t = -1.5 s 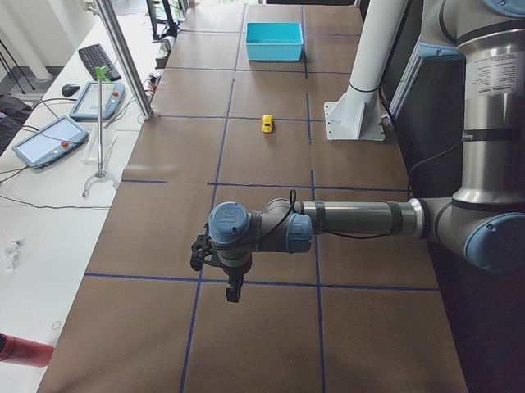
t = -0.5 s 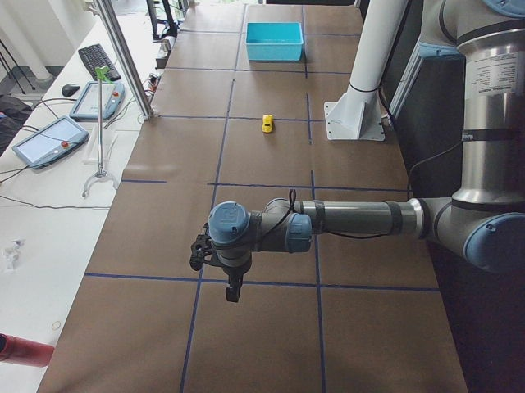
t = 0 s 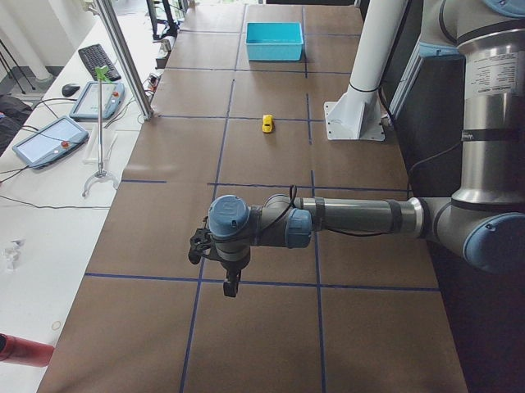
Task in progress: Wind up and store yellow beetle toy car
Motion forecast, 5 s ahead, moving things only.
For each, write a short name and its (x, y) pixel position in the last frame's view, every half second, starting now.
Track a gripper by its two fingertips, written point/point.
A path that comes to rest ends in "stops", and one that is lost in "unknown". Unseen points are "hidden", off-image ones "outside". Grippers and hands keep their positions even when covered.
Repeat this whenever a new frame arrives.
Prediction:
robot's left gripper: (235, 291)/(242, 261) (235, 254)/(246, 229) (228, 197)/(245, 180) (229, 153)/(250, 145) (254, 137)/(275, 133) (255, 125)/(275, 127) (258, 119)/(277, 120) stops

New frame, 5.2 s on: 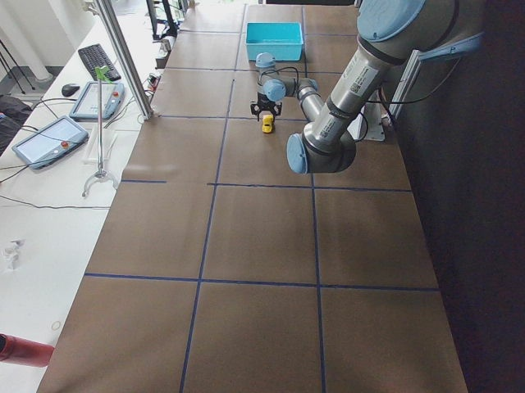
yellow beetle toy car: (267, 124) (267, 123) (266, 122) (266, 121) (263, 123) (261, 125) (257, 136) (253, 151) (265, 115) (276, 79) (279, 69)
robot's left gripper: (259, 120)/(274, 120) (263, 120)/(273, 120) (264, 118)/(273, 118) (262, 118)/(271, 118) (260, 116)/(269, 117) (258, 119)/(266, 120) (255, 128)/(264, 129) (251, 145)/(262, 146) (243, 158)/(263, 160) (238, 163)/(258, 160) (229, 173)/(248, 162)

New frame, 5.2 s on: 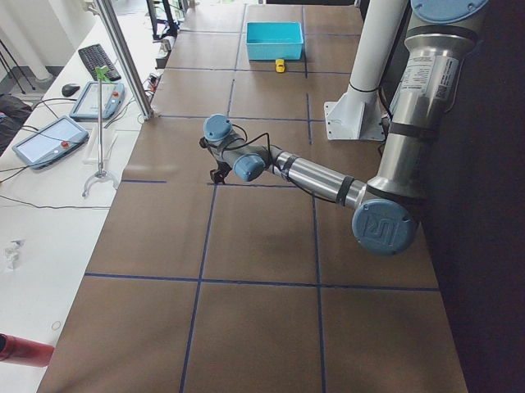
robot's left gripper: (225, 181)/(243, 168) (216, 208)/(231, 188) (219, 247)/(230, 223) (235, 279)/(241, 251) (246, 299)/(248, 269) (248, 294)/(250, 264) stops
robot's right gripper: outside outside outside (260, 1)/outside (262, 5)/outside (273, 25)/(263, 20) (287, 50)/(273, 46) (291, 57)/(276, 55) (289, 61)/(274, 60) stops

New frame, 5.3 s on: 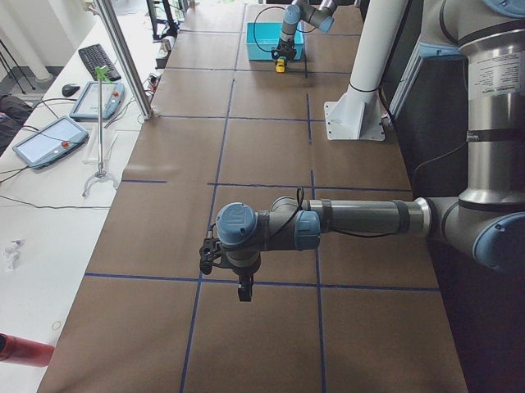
yellow beetle toy car: (280, 66) (276, 59) (273, 51) (271, 42) (270, 33) (270, 32) (271, 36) (273, 40) (274, 43) stops
robot's right gripper: (284, 64)/(274, 64) (279, 62)/(272, 61) (276, 49)/(268, 47) (273, 35)/(266, 34) (272, 30)/(265, 29) (270, 33)/(263, 32) (273, 41)/(267, 40) (275, 43)/(268, 43) (276, 45)/(268, 45) (279, 42)/(264, 41) (275, 23)/(260, 20)

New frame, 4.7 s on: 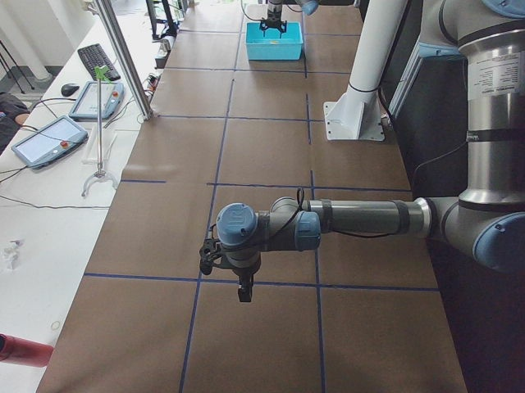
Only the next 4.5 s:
robot's right gripper: (278, 37)/(264, 36) (272, 15)/(259, 11) (270, 1)/outside outside outside outside outside outside stops

